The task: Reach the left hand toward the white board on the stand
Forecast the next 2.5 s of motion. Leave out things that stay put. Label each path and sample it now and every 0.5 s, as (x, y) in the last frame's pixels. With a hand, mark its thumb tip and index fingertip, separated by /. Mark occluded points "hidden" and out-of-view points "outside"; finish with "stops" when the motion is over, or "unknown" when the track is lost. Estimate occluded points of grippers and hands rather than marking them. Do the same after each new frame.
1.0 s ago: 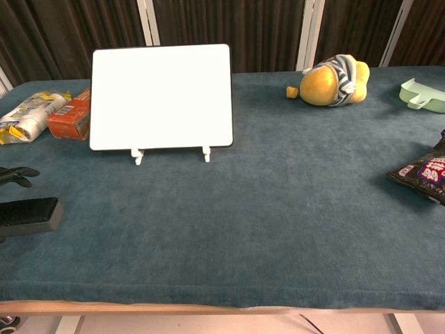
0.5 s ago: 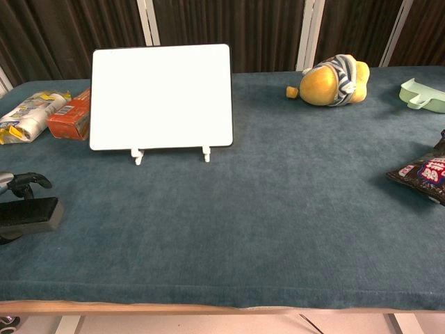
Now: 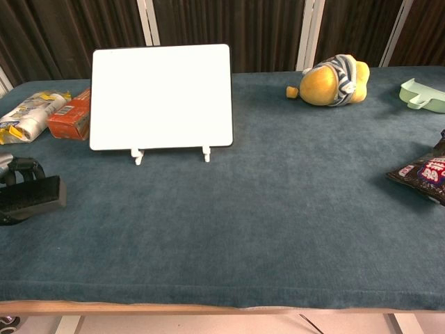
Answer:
black whiteboard eraser: (30, 198) (79, 112) (118, 82) (131, 93) (129, 95) (129, 98)
left robot hand: (24, 219)/(42, 180) (80, 130)/(86, 94) (121, 98)/(122, 66) (133, 106)/(136, 77) (131, 110)/(139, 63) (144, 113)/(141, 56)

